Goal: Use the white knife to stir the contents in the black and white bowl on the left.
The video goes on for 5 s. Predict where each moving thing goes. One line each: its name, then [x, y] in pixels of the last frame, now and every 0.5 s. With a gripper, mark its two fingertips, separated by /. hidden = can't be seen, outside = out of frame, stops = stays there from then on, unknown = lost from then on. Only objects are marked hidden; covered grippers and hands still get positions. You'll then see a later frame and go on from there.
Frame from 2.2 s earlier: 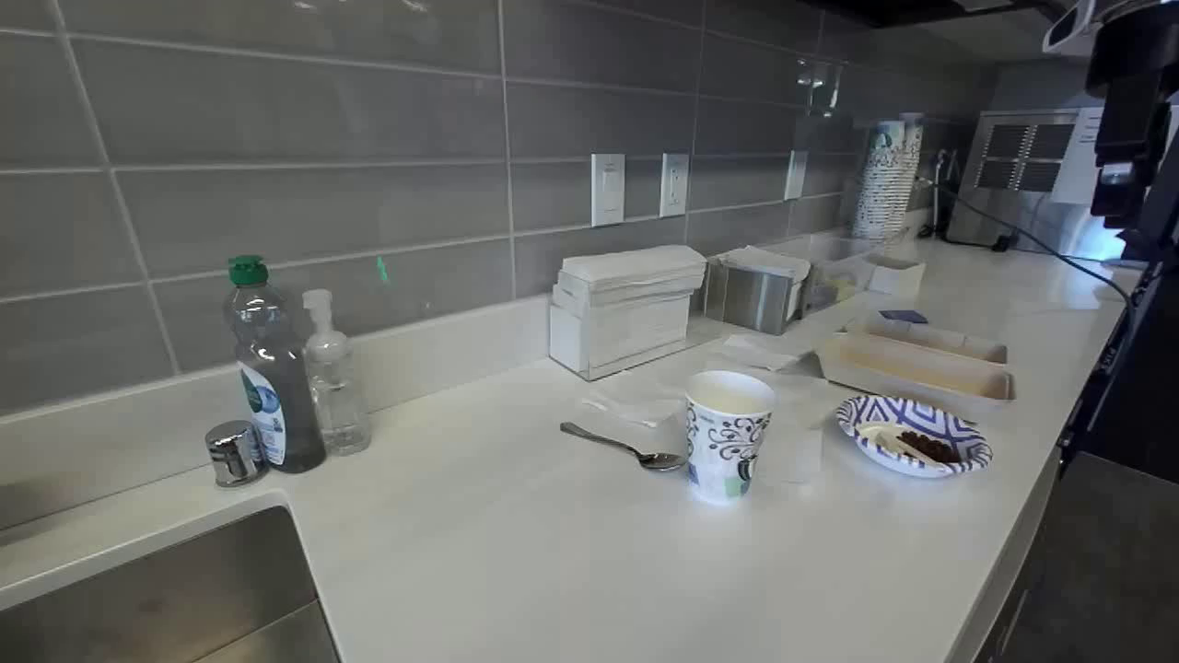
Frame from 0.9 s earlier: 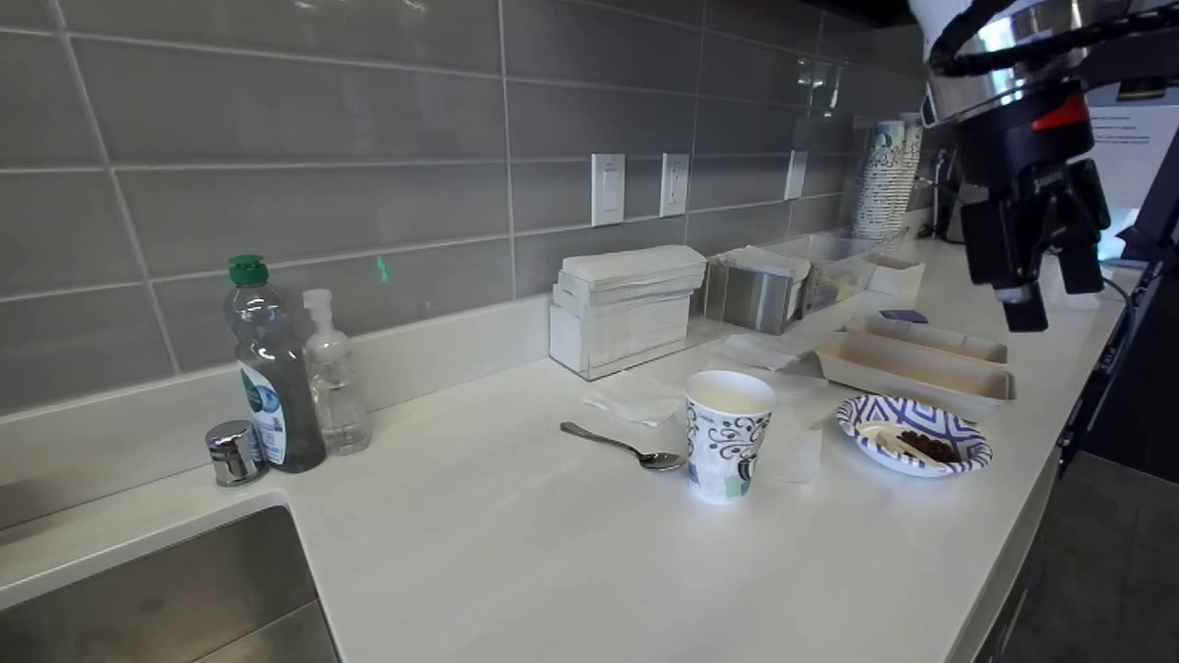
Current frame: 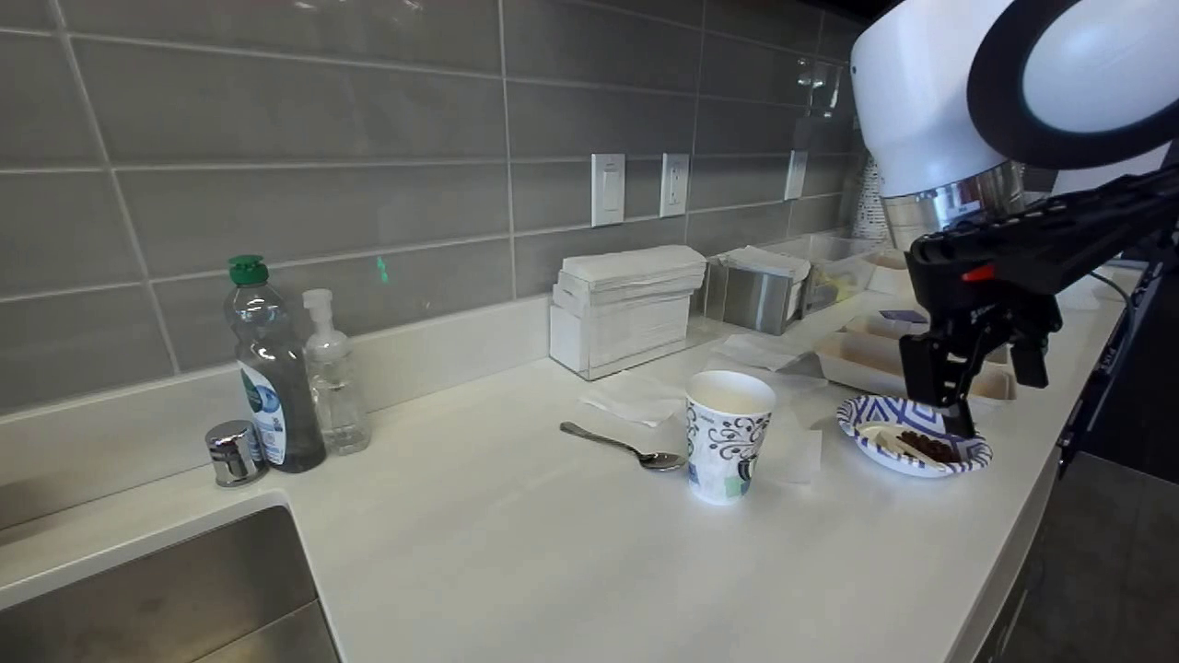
gripper: [1027, 384]/[963, 431] [1007, 409]/[943, 458] [1002, 413]/[935, 460] [975, 442]/[912, 479] [950, 460]/[917, 478] [929, 454]/[911, 464] [931, 452]/[909, 464] [941, 454]/[916, 468] [938, 459]/[924, 467] [934, 461]/[931, 463] [931, 448]/[927, 450]

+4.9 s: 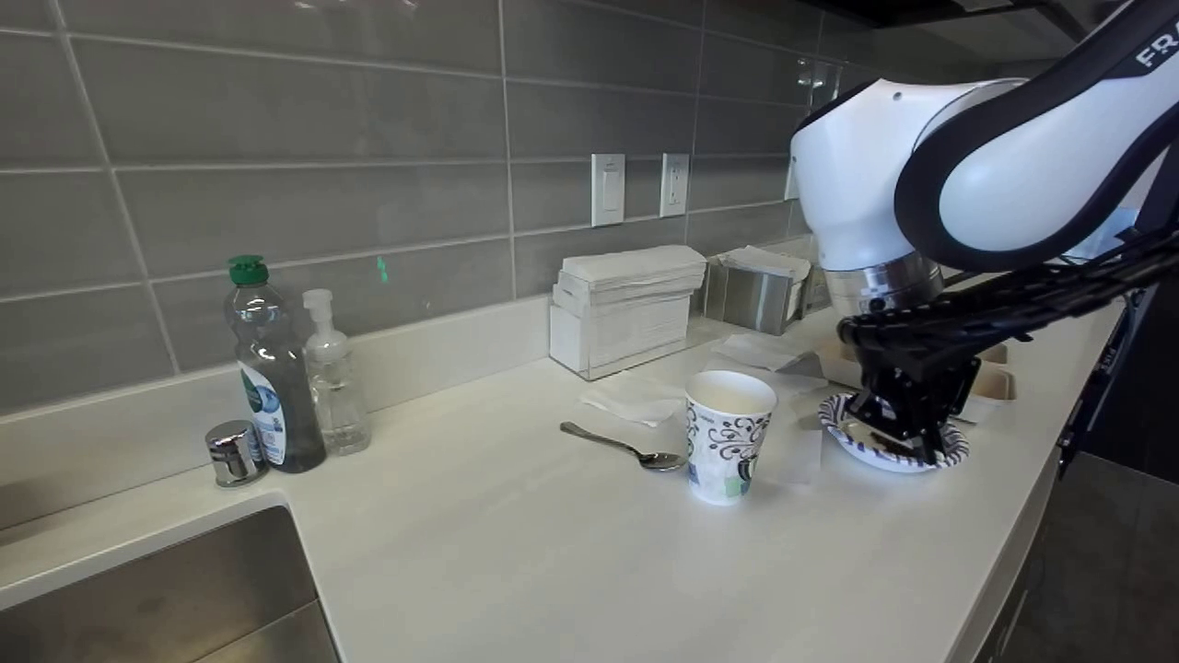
white plastic knife: [893, 438] [913, 408] [953, 372] [975, 359] [982, 363] [969, 371] [944, 389] [937, 402] [939, 407] [941, 412] [938, 403]
gripper: [931, 454]/[927, 456] [950, 427]/[945, 428] [1012, 355]/[1007, 355] [1021, 344]/[1015, 344] [1035, 350]/[1029, 350] [1013, 352]/[1007, 351] [971, 362]/[965, 361] [973, 380]/[967, 378] [971, 386]/[965, 385] [969, 381]/[963, 380] [959, 378]/[954, 376]

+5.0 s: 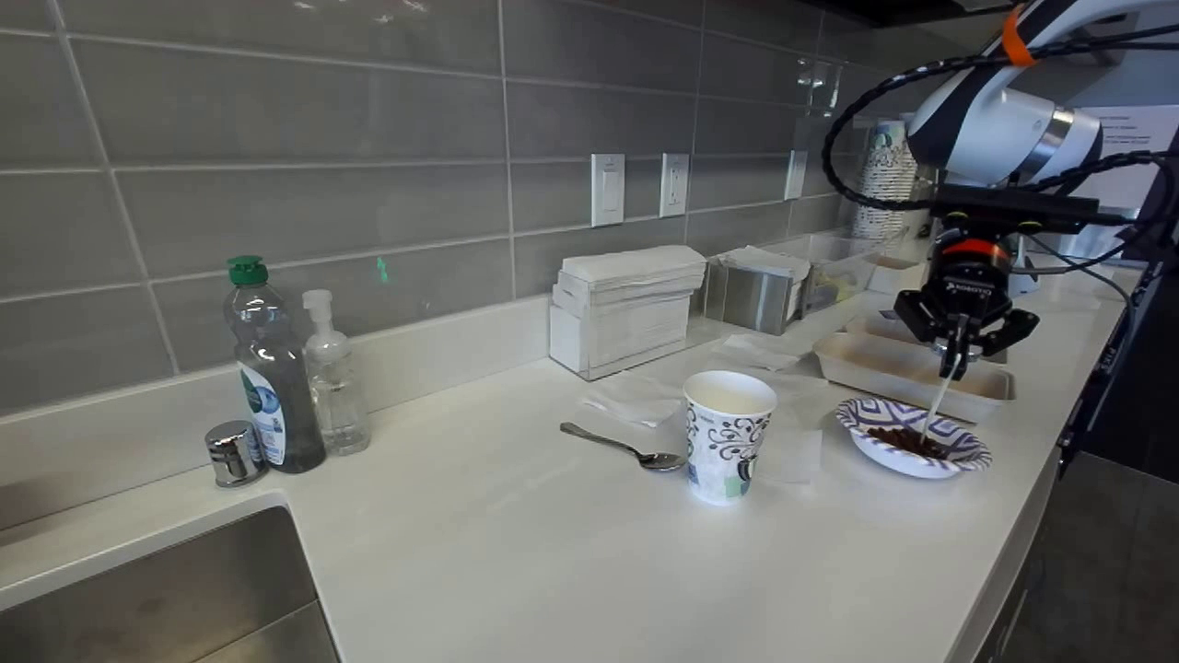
white plastic knife: [938, 403] [922, 396] [911, 392] [903, 389] [921, 395] [944, 402] [940, 397] [909, 385] [885, 375] [872, 373] [877, 381]
patterned paper bowl with dark contents: [912, 436] [959, 431] [941, 428] [928, 426] [925, 425] [925, 425] [914, 420] [886, 408] [878, 405] stops
gripper: [959, 378]/[954, 376] [943, 374]/[938, 373] [932, 374]/[927, 372] [920, 372]/[916, 371] [947, 370]/[941, 369] [981, 379]/[976, 377] [966, 377]/[961, 375] [929, 367]/[924, 366] [905, 357]/[901, 355] [895, 356]/[891, 354] [896, 362]/[892, 360]

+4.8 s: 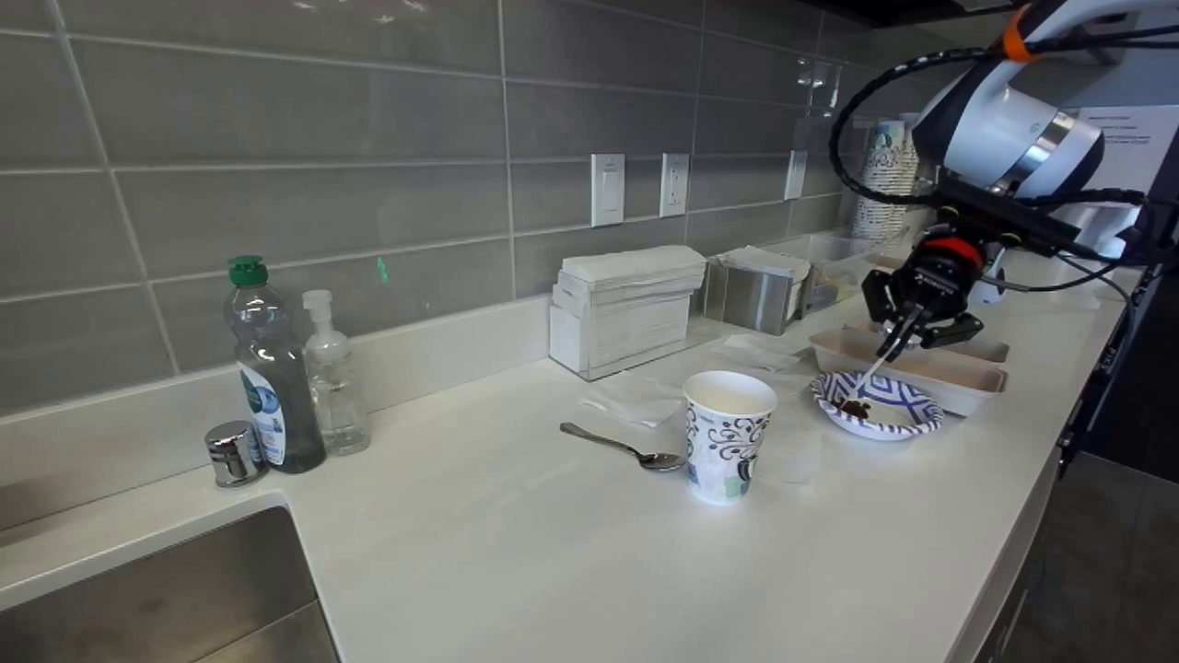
white plastic knife: [868, 376] [890, 390] [913, 393] [925, 390] [901, 388] [863, 381] [841, 376] [829, 373] [818, 370] [811, 372] [840, 379]
patterned paper bowl with dark contents: [877, 405] [877, 405] [880, 407] [883, 405] [866, 398] [841, 387] [825, 383] stops
gripper: [893, 360]/[889, 358] [916, 372]/[912, 370] [945, 380]/[940, 378] [952, 374]/[947, 372] [928, 372]/[924, 371] [888, 371]/[884, 370] [866, 365]/[863, 363] [850, 354]/[847, 352] [843, 350]/[839, 348] [834, 366]/[831, 364] [859, 372]/[855, 370]

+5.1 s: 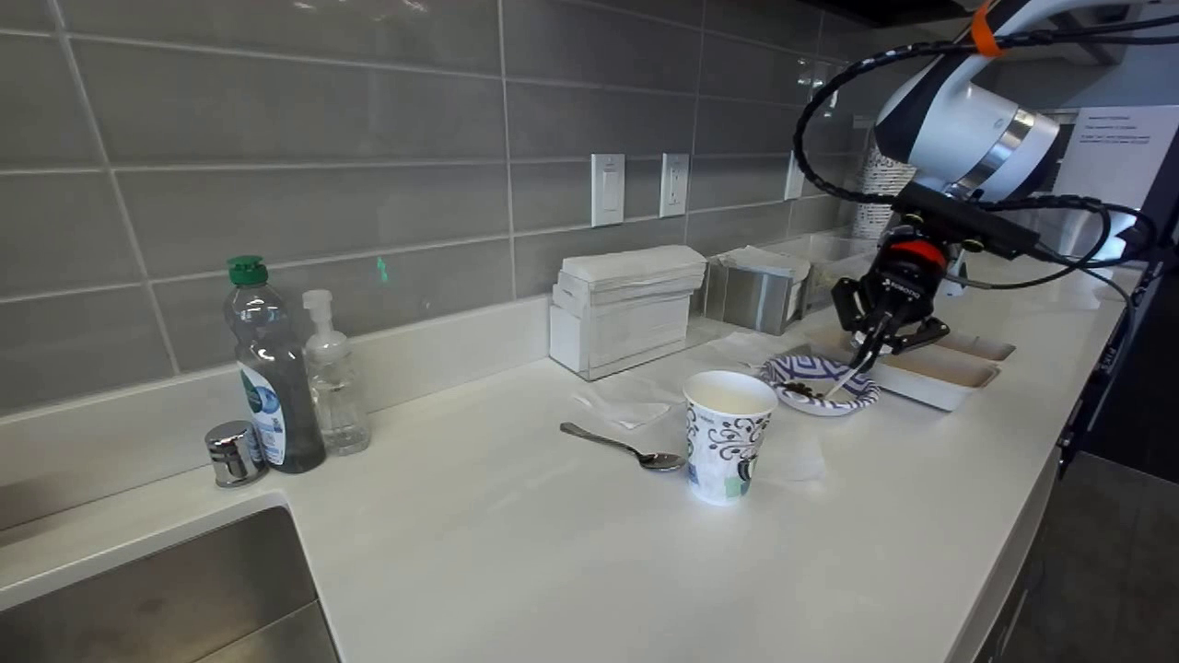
white plastic knife: [844, 379] [857, 381] [834, 376] [811, 370] [792, 369] [786, 373] [812, 377] [843, 375] [835, 370] [811, 366] [811, 326]
patterned paper bowl with dark contents: [818, 383] [819, 381] [809, 372] [802, 371] [797, 369] [794, 369] [797, 371] [809, 372] stops
gripper: [865, 372]/[861, 370] [880, 373]/[876, 371] [856, 369]/[852, 368] [832, 367]/[829, 365] [813, 366]/[810, 364] [803, 372]/[800, 370] [832, 375]/[828, 374] [866, 367]/[862, 366] [855, 365]/[851, 363] [831, 364]/[828, 362] [838, 328]/[835, 326]

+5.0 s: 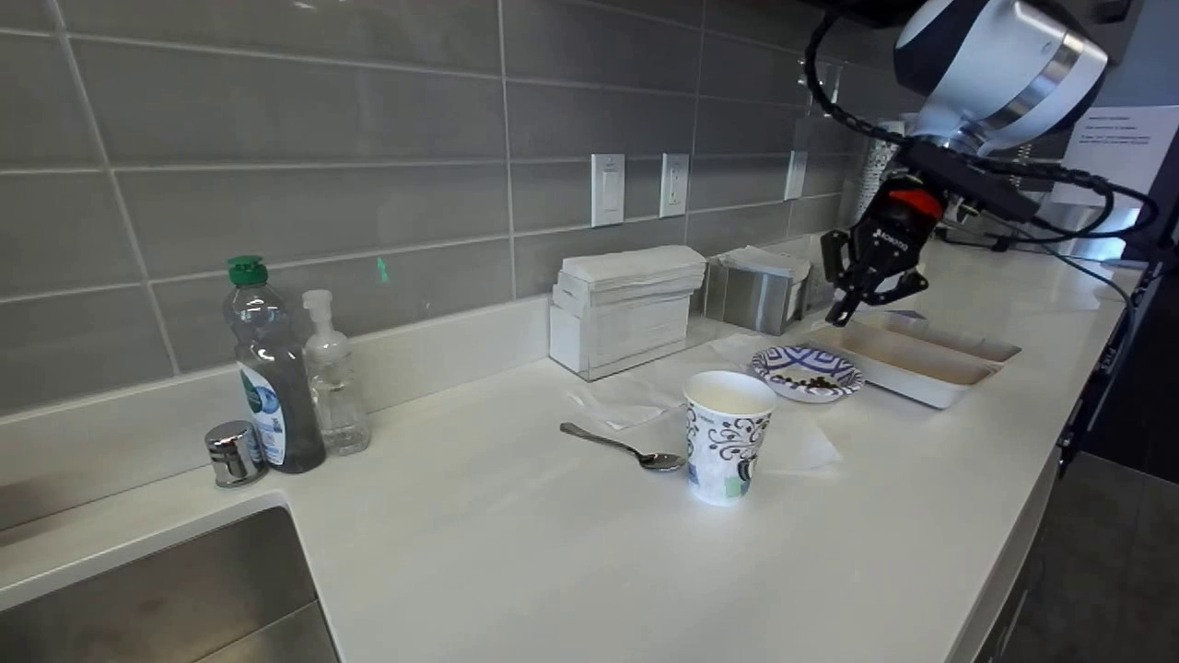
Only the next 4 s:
white plastic knife: [811, 326] [799, 317] [780, 323] [749, 354] [726, 376] hidden hidden hidden hidden
gripper: [838, 328]/[835, 326] [828, 322]/[825, 320] [811, 322]/[808, 320] [771, 368]/[768, 366] [750, 398]/[748, 396] [744, 416]/[731, 405] [777, 383]/[738, 359] [849, 309]/[808, 303] [945, 239]/[917, 260]

